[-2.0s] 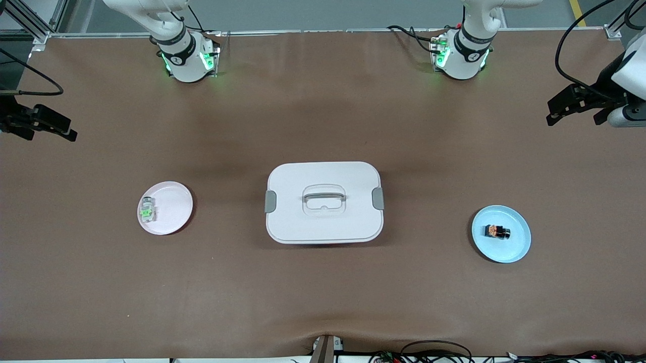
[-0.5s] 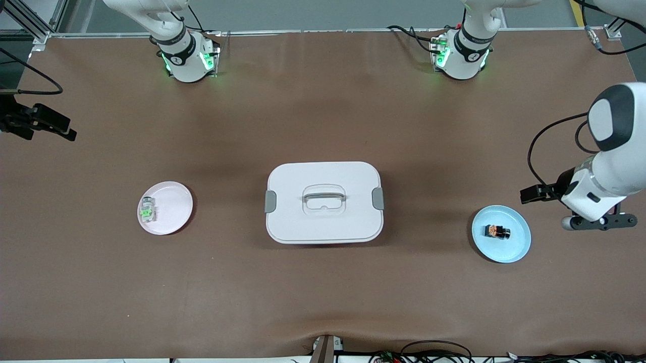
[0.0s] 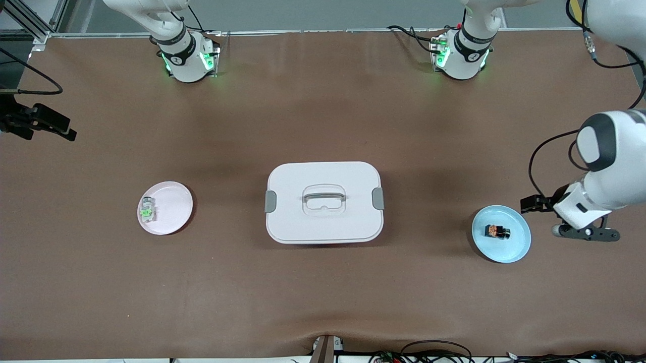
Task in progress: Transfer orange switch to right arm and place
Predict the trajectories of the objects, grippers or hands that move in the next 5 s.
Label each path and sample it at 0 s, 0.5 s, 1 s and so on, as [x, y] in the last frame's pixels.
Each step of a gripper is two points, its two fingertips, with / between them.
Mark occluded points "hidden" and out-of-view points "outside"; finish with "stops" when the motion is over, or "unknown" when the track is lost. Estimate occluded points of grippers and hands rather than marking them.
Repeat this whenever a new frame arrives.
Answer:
orange and black switch: [498, 232] [498, 232] [498, 232] [498, 232] [497, 231] [497, 224] [501, 209] [484, 192] [445, 183] [400, 169] [357, 161]
robot's left gripper: [523, 211]/[555, 215] [502, 227]/[532, 230] [491, 231]/[519, 235] [486, 231]/[513, 235] [487, 231]/[507, 234] [488, 224]/[509, 228] [491, 208]/[513, 212] [473, 194]/[496, 194] [437, 185]/[459, 180] [389, 172]/[409, 160] [351, 165]/[369, 150]

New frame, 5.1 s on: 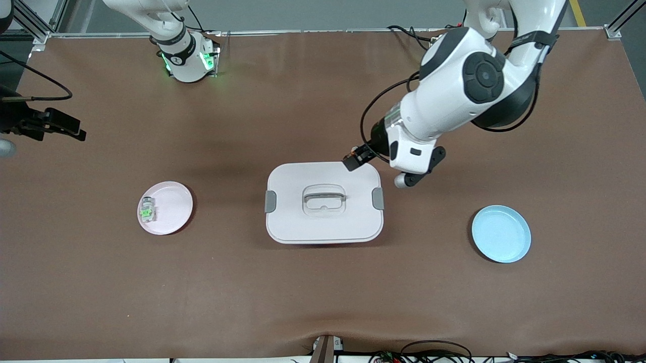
orange and black switch: [352, 161] [326, 160] [309, 163] [300, 163] [295, 161] stops
robot's left gripper: [346, 164]/[364, 150] [315, 162]/[333, 146] [302, 169]/[319, 153] [293, 167]/[308, 150] [289, 166]/[304, 149] stops
robot's right gripper: [46, 137]/[84, 136] [98, 137]/[126, 136] [146, 122]/[167, 117] [222, 115]/[244, 109] [253, 133]/[274, 126] [263, 149]/[282, 146] [268, 154]/[286, 151] [279, 161]/[299, 157] [285, 162]/[304, 159] [296, 164]/[308, 163] [299, 165]/[307, 164]

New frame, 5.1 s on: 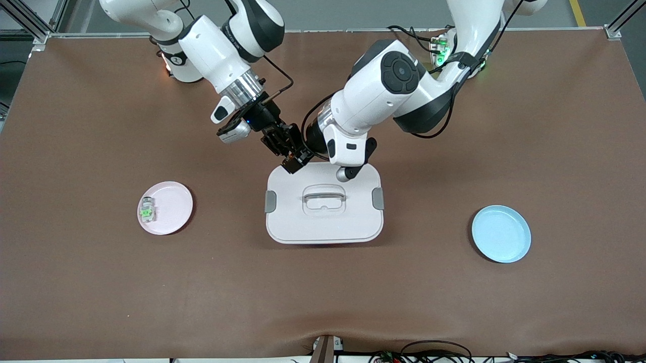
orange and black switch: [292, 161] [292, 161] [293, 161] [300, 163] [290, 169] [250, 175] [210, 182] [180, 183] [156, 183] [151, 185] [157, 190]
robot's left gripper: [287, 168]/[302, 151] [287, 169]/[304, 151] [295, 180]/[315, 158] [345, 199]/[363, 173] [417, 214]/[438, 189] [483, 209]/[510, 187] [529, 185]/[564, 168] [543, 159]/[582, 144] [548, 142]/[589, 133] [539, 129]/[582, 125] [538, 127]/[581, 124]
robot's right gripper: [299, 165]/[307, 164] [300, 165]/[307, 164] [302, 166]/[309, 165] [306, 163]/[315, 161] [294, 168]/[303, 166] [251, 183]/[261, 181] [205, 183]/[217, 179] [167, 183]/[178, 176] [144, 186]/[154, 176] [145, 191]/[152, 181] [151, 196]/[157, 186]

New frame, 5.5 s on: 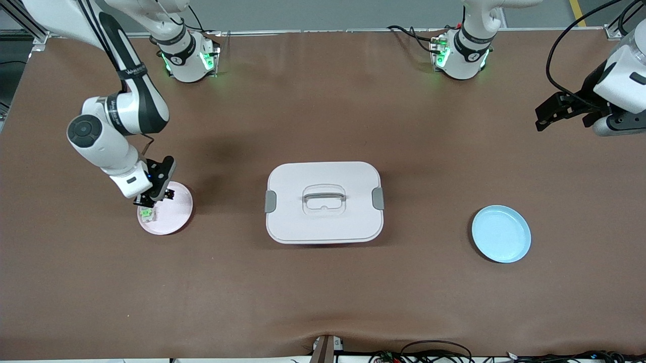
orange and black switch: [163, 195] [170, 200] [171, 203] stops
robot's right gripper: [159, 201]/[163, 191] [165, 205]/[169, 195] [169, 208]/[172, 199] [169, 212]/[172, 201] [165, 219]/[173, 195] [164, 219]/[173, 195] [155, 220]/[163, 194] [128, 213]/[138, 184] [102, 200]/[114, 170] [72, 188]/[89, 157] [62, 182]/[91, 158]

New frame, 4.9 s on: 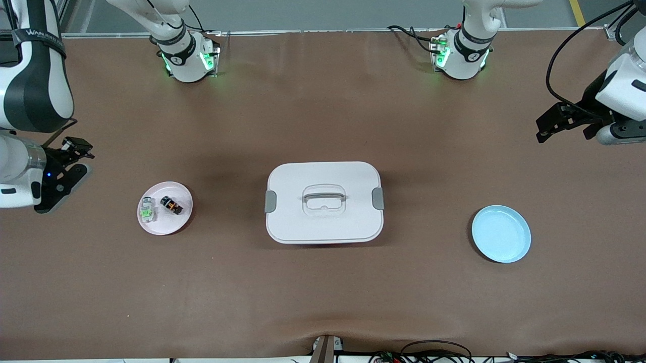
robot's right gripper: [63, 183]/[90, 156] [51, 176]/[89, 162] [22, 172]/[67, 163] outside/[48, 163] [5, 169]/[52, 160] [4, 166]/[50, 158] [8, 162]/[54, 154] [9, 149]/[53, 141] [3, 143]/[48, 139] [6, 135]/[50, 136] [14, 135]/[55, 136]

